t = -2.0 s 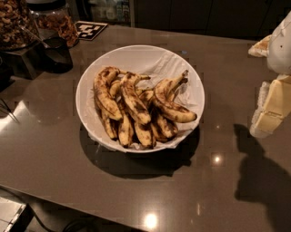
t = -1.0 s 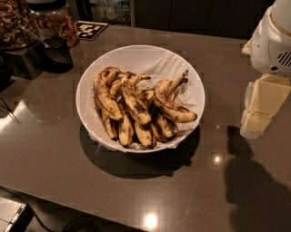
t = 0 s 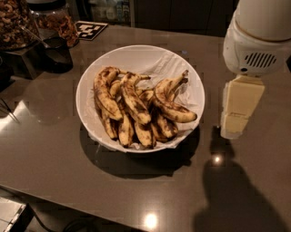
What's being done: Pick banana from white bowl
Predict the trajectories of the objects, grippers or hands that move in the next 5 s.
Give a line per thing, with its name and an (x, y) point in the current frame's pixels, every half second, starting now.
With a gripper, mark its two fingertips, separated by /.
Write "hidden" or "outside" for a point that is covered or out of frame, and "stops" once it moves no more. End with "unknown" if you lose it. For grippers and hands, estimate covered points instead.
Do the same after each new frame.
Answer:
robot gripper: (230, 137)/(227, 52) (204, 135)/(206, 53) (192, 130)/(196, 51) (181, 126)/(187, 50) (170, 123)/(177, 49) (168, 124)/(175, 51) (169, 122)/(174, 57) (170, 120)/(174, 63) (170, 121)/(174, 68) (168, 125)/(173, 77) (168, 122)/(173, 81)

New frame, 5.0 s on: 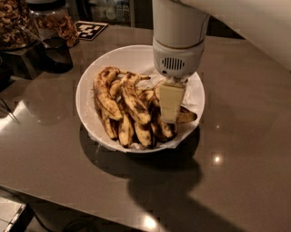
brown-spotted banana: (170, 101) (170, 102) (171, 103) (171, 103) (169, 102) (167, 100) (165, 96) (164, 91) (163, 88) (167, 85) (168, 80)
robot gripper: (168, 122)/(173, 81) (168, 121)/(172, 83) (167, 123)/(172, 88) (167, 124)/(172, 91) (167, 122)/(171, 96) (167, 119)/(170, 100) (167, 115)/(170, 97) (167, 108)/(168, 91) (166, 105)/(166, 87) (170, 101)/(168, 84) (172, 95)/(168, 76)

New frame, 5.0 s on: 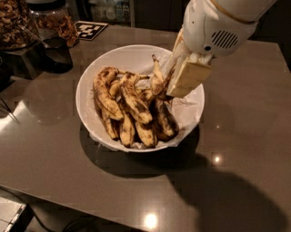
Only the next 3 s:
brown-spotted banana: (168, 80) (173, 71) (190, 75) (191, 82) (192, 88) (192, 111) (190, 119)
robot gripper: (172, 95)/(168, 76) (180, 85)/(174, 64) (194, 87)/(191, 64) (195, 93)/(192, 70) (196, 99)/(193, 76) (194, 127)/(192, 101) (193, 136)/(191, 110)

